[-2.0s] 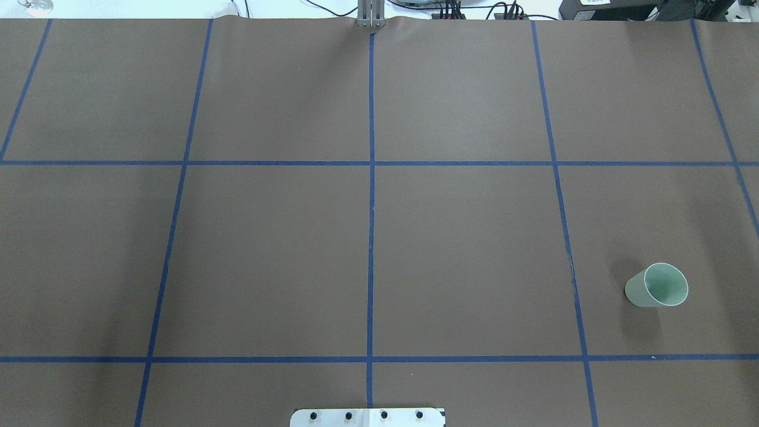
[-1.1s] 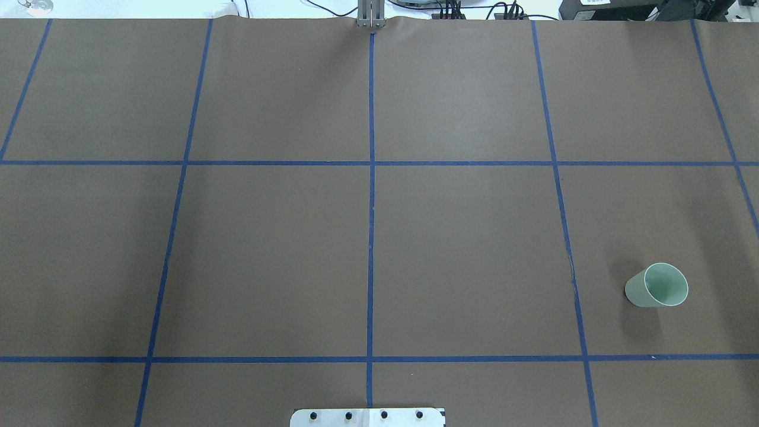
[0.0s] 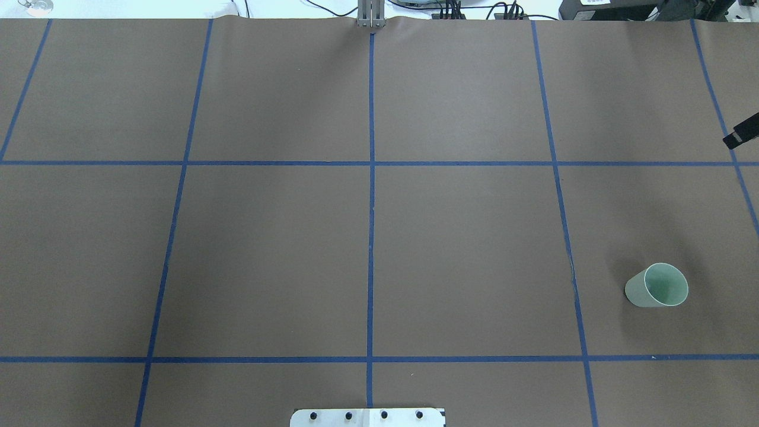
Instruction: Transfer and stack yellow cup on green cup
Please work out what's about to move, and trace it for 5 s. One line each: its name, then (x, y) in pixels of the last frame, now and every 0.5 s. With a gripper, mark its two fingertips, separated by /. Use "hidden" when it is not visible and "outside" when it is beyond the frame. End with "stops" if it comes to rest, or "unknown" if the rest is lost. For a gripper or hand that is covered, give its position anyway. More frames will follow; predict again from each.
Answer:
robot's right gripper: (728, 145)/outside (674, 155)/(711, 137) (657, 162)/(691, 146) (647, 167)/(681, 149) (641, 165)/(674, 148) (637, 166)/(670, 148) (635, 167)/(668, 149) (634, 167)/(667, 149) stops

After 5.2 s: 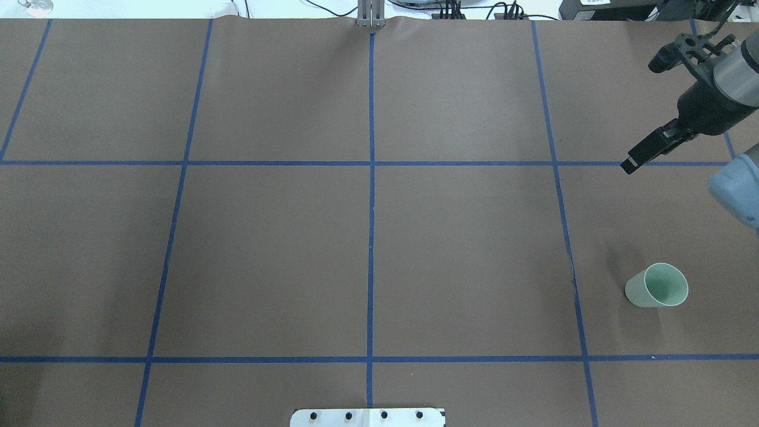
yellow cup: hidden hidden hidden hidden hidden hidden hidden hidden (177, 108) (294, 172) (354, 202)
robot's left gripper: outside outside outside outside outside outside outside (37, 63)/(77, 59) (172, 101)/(203, 106) (301, 170)/(327, 186) (354, 193)/(379, 214)
robot's right gripper: (626, 170)/(659, 152) (619, 168)/(653, 150) (617, 166)/(651, 148) (607, 156)/(641, 139) (600, 148)/(635, 132) (599, 148)/(634, 132) (599, 147)/(634, 132) (599, 147)/(634, 131) (597, 146)/(634, 132) (585, 147)/(623, 135) (502, 166)/(543, 161)

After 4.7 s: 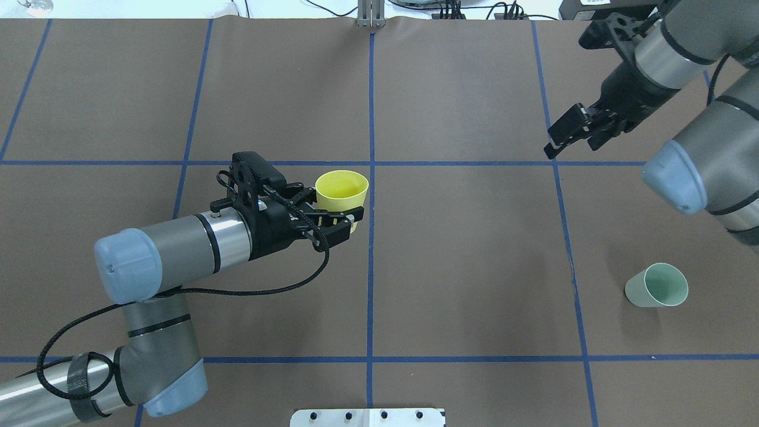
yellow cup: (342, 200) (366, 203) (379, 210) (389, 217) (395, 220) (399, 222) stops
robot's left gripper: (338, 190)/(363, 210) (366, 193)/(390, 214) (382, 202)/(406, 223) (389, 208)/(412, 229) (396, 213)/(420, 234) stops
robot's right gripper: (549, 155)/(588, 147) (463, 172)/(505, 170) (416, 181)/(459, 184) (405, 188)/(447, 190) (396, 196)/(436, 198) (394, 200)/(432, 203) (396, 206)/(430, 208) (401, 211)/(428, 212) (402, 213)/(426, 214) (404, 219)/(424, 219) (407, 220)/(424, 220)

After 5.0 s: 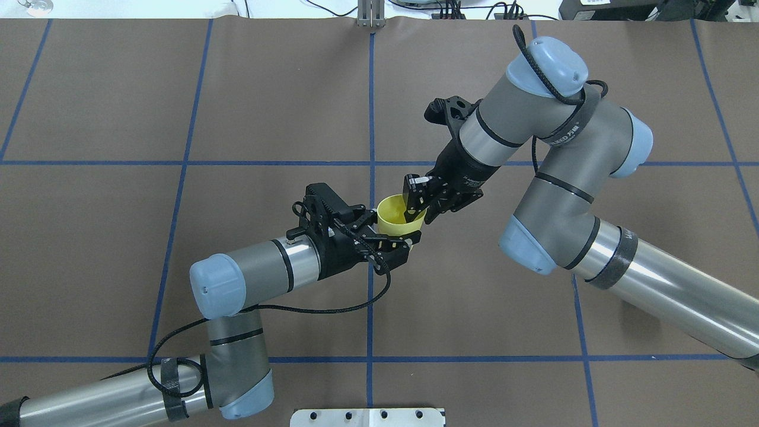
yellow cup: (401, 222) (401, 220) (405, 219) (421, 200) (437, 181) (461, 163) (510, 144) (579, 160) (649, 209) (673, 247) (675, 262)
robot's left gripper: (400, 213)/(424, 235) (401, 212)/(425, 233) (403, 211)/(428, 233) (398, 208)/(430, 237) (397, 207)/(430, 236) (374, 204)/(405, 230) (303, 164)/(336, 187) (209, 120)/(247, 135) (133, 101)/(174, 115) (118, 101)/(159, 116) (116, 101)/(157, 115)
robot's right gripper: (407, 220)/(424, 220) (410, 221)/(424, 221) (415, 221)/(419, 221) (416, 220)/(419, 221) (434, 201)/(436, 201) (470, 156)/(473, 156) (519, 134)/(521, 134) (594, 155)/(596, 155) (671, 208)/(674, 208) (689, 247)/(692, 246) (689, 261)/(691, 260)

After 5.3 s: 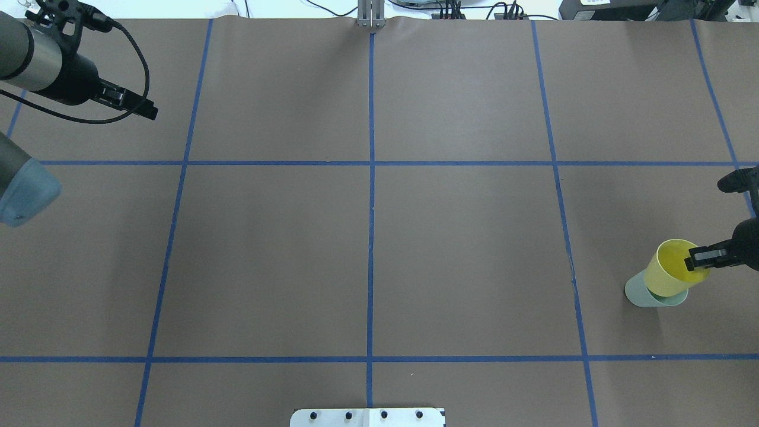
yellow cup: (676, 267) (678, 269) (673, 273) (668, 278) (663, 282) stops
robot's left gripper: (116, 101)/(158, 116) (117, 101)/(158, 116) (118, 102)/(159, 117) (119, 102)/(160, 117) (107, 95)/(149, 109) (2, 55)/(48, 80) outside outside outside outside outside
robot's right gripper: (689, 265)/(692, 265) (693, 267)/(696, 267) (695, 268)/(698, 267) (694, 268)/(700, 268) (680, 264)/(724, 259) (716, 242)/outside outside outside outside outside outside

